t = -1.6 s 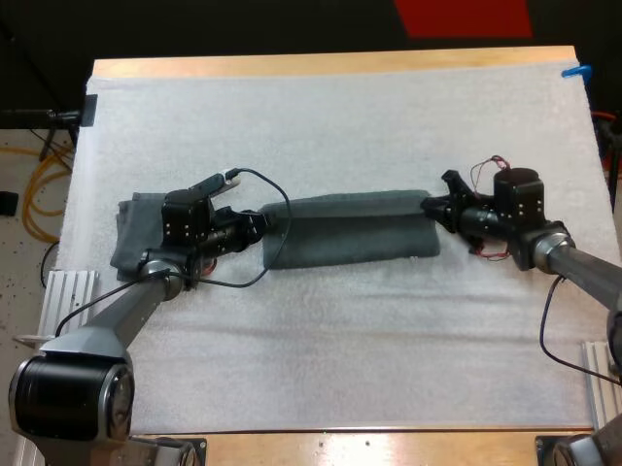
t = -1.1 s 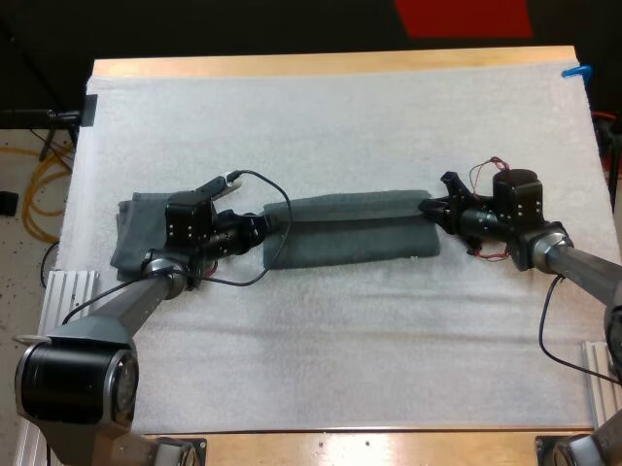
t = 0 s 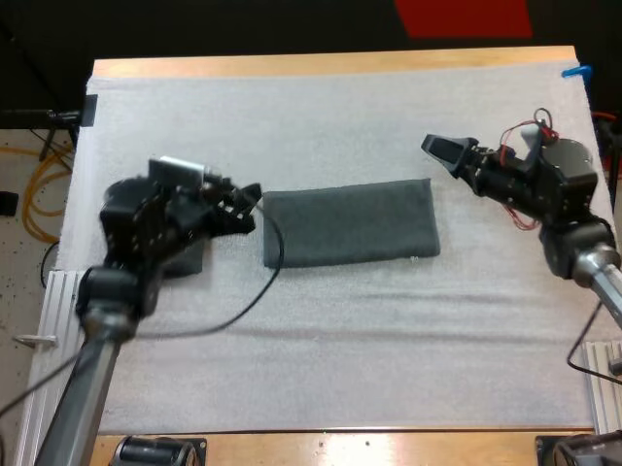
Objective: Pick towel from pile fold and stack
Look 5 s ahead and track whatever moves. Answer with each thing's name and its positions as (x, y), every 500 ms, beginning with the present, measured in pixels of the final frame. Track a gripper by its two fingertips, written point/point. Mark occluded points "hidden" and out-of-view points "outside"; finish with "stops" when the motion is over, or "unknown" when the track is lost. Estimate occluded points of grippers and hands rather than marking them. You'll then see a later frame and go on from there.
dark gray towel: (350, 224) (350, 224) (350, 224) (350, 224) (350, 224) (350, 224) (350, 224) (367, 227) (396, 231) (408, 233) (384, 233)
robot's left gripper: (238, 180)/(264, 182) (209, 252)/(238, 257) (202, 300)/(231, 305) (207, 302)/(235, 308) (208, 302)/(236, 309) (208, 302)/(236, 308) (208, 303)/(236, 308) (209, 303)/(236, 308) (214, 306)/(240, 312) (216, 307)/(241, 313) (220, 309)/(244, 316)
robot's right gripper: (427, 150)/(454, 150) (455, 195)/(497, 187) (467, 223)/(514, 215) (459, 231)/(494, 234) (443, 238)/(472, 247) (419, 237)/(442, 247) (411, 234)/(433, 247) (427, 231)/(427, 231) (475, 242)/(476, 242) (479, 232)/(480, 231) (391, 249)/(391, 249)

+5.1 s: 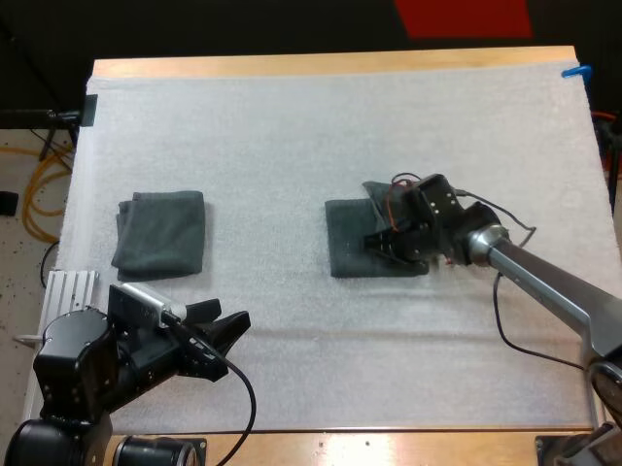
robot's left gripper: (221, 309)/(245, 317) (221, 309)/(245, 317) (221, 309)/(245, 317) (221, 309)/(245, 317) (221, 309)/(245, 317) (220, 309)/(245, 317) (205, 293)/(238, 302) (211, 278)/(245, 282) (284, 234)/(313, 232) (313, 238)/(342, 229) (321, 248)/(350, 236)
robot's right gripper: (383, 246)/(384, 246) (366, 246)/(367, 246) (344, 253)/(372, 244) (343, 239)/(375, 225) (315, 274)/(343, 262) (335, 248)/(367, 223) (400, 248)/(441, 214) (442, 261)/(489, 228) (443, 260)/(490, 228) (446, 266)/(492, 234) (445, 266)/(492, 234)

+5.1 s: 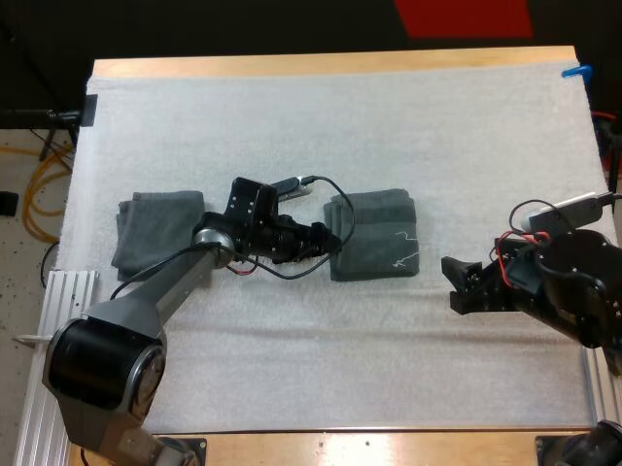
dark gray towel: (372, 235) (372, 235) (375, 234) (377, 234) (324, 226) (271, 217) (221, 211) (182, 215) (158, 218) (156, 223) (169, 224)
robot's left gripper: (322, 248)/(350, 237) (340, 256)/(367, 243) (363, 251)/(389, 236) (373, 244)/(373, 244) (346, 247)/(347, 247) (273, 244)/(274, 244) (191, 195)/(192, 195) (133, 208)/(134, 208) (125, 221)/(126, 220) (129, 231)/(129, 230) (109, 226)/(136, 220)

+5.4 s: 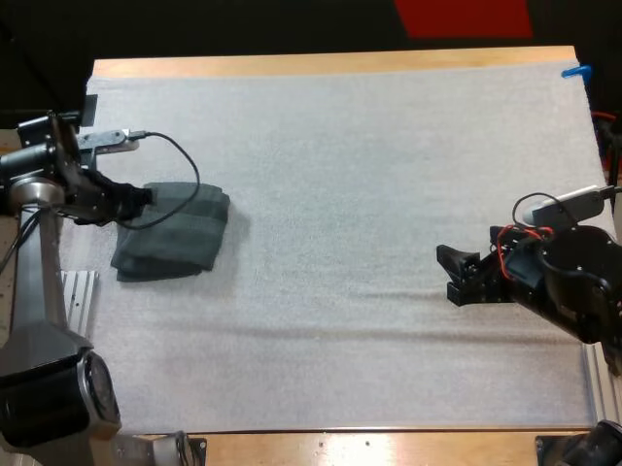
robot's left gripper: (116, 200)/(144, 193) (154, 217)/(181, 215) (149, 211)/(176, 209) (107, 162)/(141, 160) (88, 166)/(125, 164) (83, 193)/(124, 193) (83, 282)/(126, 283) (75, 378)/(119, 378) (76, 393)/(118, 390) (99, 326)/(138, 322) (122, 323)/(157, 322)
robot's right gripper: (440, 254)/(488, 223) (439, 251)/(487, 220) (439, 250)/(486, 219) (439, 216)/(487, 189) (551, 170)/(607, 161) (597, 196)/outside (594, 261)/outside (594, 331)/outside (580, 319)/outside (569, 316)/outside (559, 327)/(620, 313)

